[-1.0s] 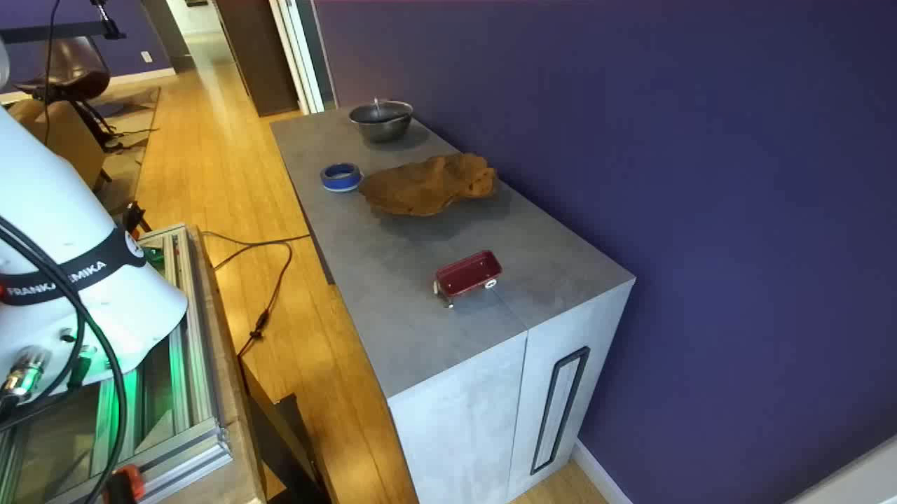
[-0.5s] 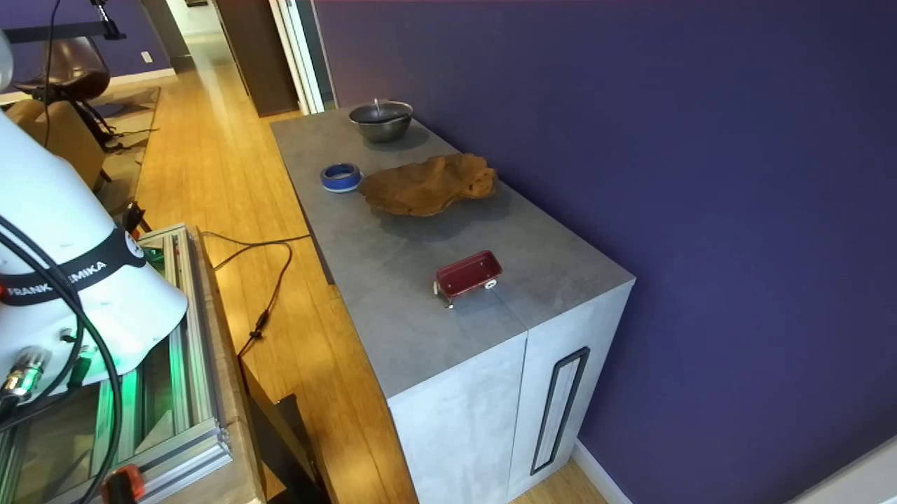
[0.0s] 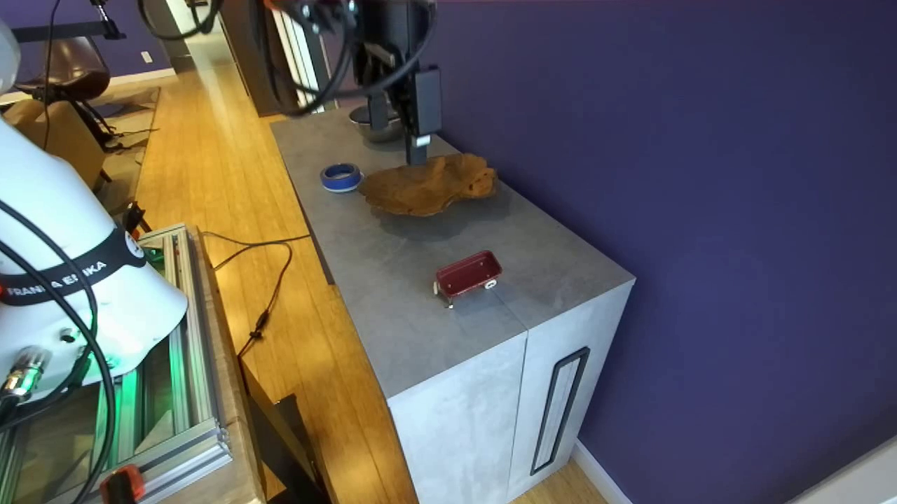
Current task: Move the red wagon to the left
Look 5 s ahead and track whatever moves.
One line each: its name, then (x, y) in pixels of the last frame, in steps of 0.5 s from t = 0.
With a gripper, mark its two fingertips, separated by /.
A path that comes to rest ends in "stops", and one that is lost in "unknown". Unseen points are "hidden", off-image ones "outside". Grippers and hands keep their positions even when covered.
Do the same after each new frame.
red toy wagon: (467, 277) (467, 277) (467, 277) (467, 277) (467, 277) (467, 277) (467, 276) (471, 272) (481, 271) (459, 244) (421, 215)
gripper: (418, 163)/(384, 132) (420, 172)/(386, 141) (418, 212)/(391, 179) (438, 250)/(411, 218) (445, 247)/(420, 216) (471, 259)/(447, 226) (476, 273)/(458, 246) (477, 265)/(472, 257) (483, 260)/(482, 258) (464, 232)/(463, 231) (420, 194)/(418, 192)

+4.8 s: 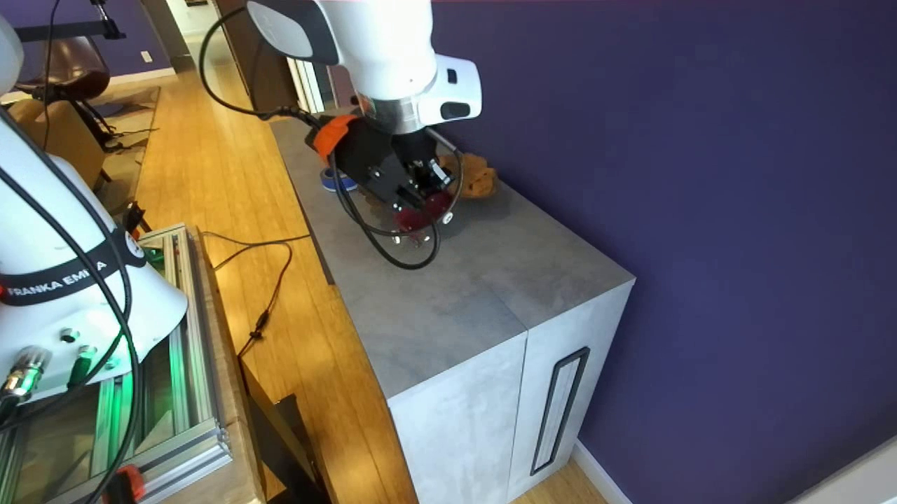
red toy wagon: (423, 214) (416, 212) (374, 157) (325, 99) (300, 87) (276, 77) (272, 97) (278, 105) (292, 113) (305, 119) (308, 125)
gripper: (425, 202)/(423, 200) (418, 201)/(416, 199) (369, 149)/(366, 149) (312, 86)/(310, 86) (313, 88)/(311, 89) (254, 67)/(252, 68) (253, 95)/(251, 96) (263, 102)/(261, 103) (280, 113)/(278, 114) (298, 116)/(297, 117) (296, 123)/(295, 124)

